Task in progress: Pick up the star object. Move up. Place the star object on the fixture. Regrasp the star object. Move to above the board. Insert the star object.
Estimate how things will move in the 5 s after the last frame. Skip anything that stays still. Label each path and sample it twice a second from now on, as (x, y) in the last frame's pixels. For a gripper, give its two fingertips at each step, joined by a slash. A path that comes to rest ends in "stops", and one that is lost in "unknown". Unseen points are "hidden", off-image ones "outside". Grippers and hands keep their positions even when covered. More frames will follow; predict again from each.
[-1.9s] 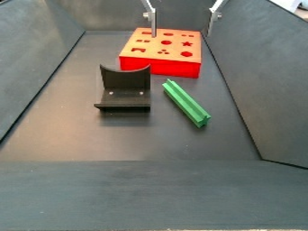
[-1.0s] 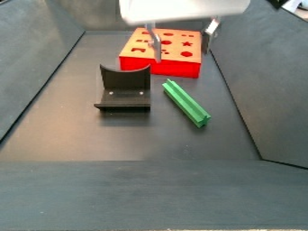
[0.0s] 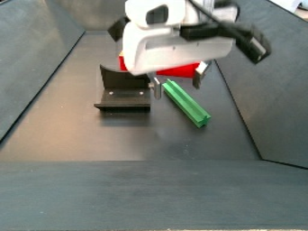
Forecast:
green star peg: (186, 103) (186, 103) (184, 103) (186, 102) (185, 103) (186, 90) (189, 75) (186, 59) (175, 41) (165, 23) (144, 23)
gripper: (159, 96)/(193, 88) (165, 107)/(195, 99) (175, 106)/(188, 103) (177, 104)/(191, 101) (176, 104)/(189, 101) (176, 95)/(190, 92) (177, 82)/(192, 79) (180, 58)/(196, 56) (178, 31)/(195, 30) (154, 25)/(171, 27) (134, 24)/(152, 28)

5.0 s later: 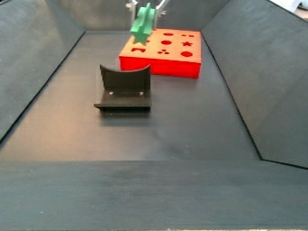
green star peg: (144, 23) (128, 21) (123, 22) (124, 21) (126, 45) (125, 56) (124, 66) (124, 73) stops
gripper: (134, 24)/(152, 28) (119, 23)/(137, 26) (113, 22)/(132, 24) (114, 21)/(133, 21) (117, 43)/(134, 43) (117, 72)/(132, 71) (116, 75)/(132, 75) (104, 64)/(139, 64) (99, 37)/(138, 37) (95, 2)/(136, 0) outside

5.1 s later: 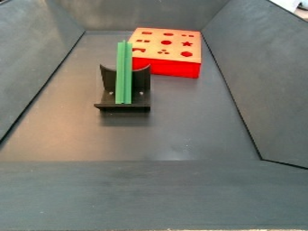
green star peg: (124, 73) (124, 73) (124, 73) (124, 73) (124, 73) (124, 73) (124, 73) (124, 73) (125, 66) (127, 55) (129, 28)
gripper: outside outside outside outside outside outside (104, 22)/(142, 19) (107, 49)/(142, 46) (116, 65)/(136, 64) (121, 48)/(137, 47) (123, 17)/(141, 17)

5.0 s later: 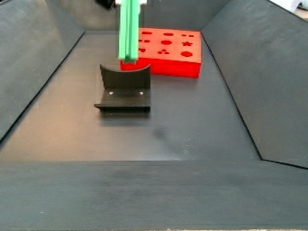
green star peg: (129, 28) (135, 2) hidden hidden hidden hidden hidden (178, 0) (182, 5) (186, 11) (188, 14)
gripper: (123, 17)/(141, 17) outside outside outside outside outside outside outside outside outside (186, 1)/(197, 2)

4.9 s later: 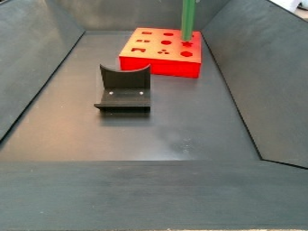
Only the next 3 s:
gripper: outside/(197, 1) (186, 2)/(198, 3) (187, 4)/(198, 6) (187, 5)/(198, 6) (188, 5)/(199, 6) (188, 6)/(199, 8) (188, 11)/(198, 14)

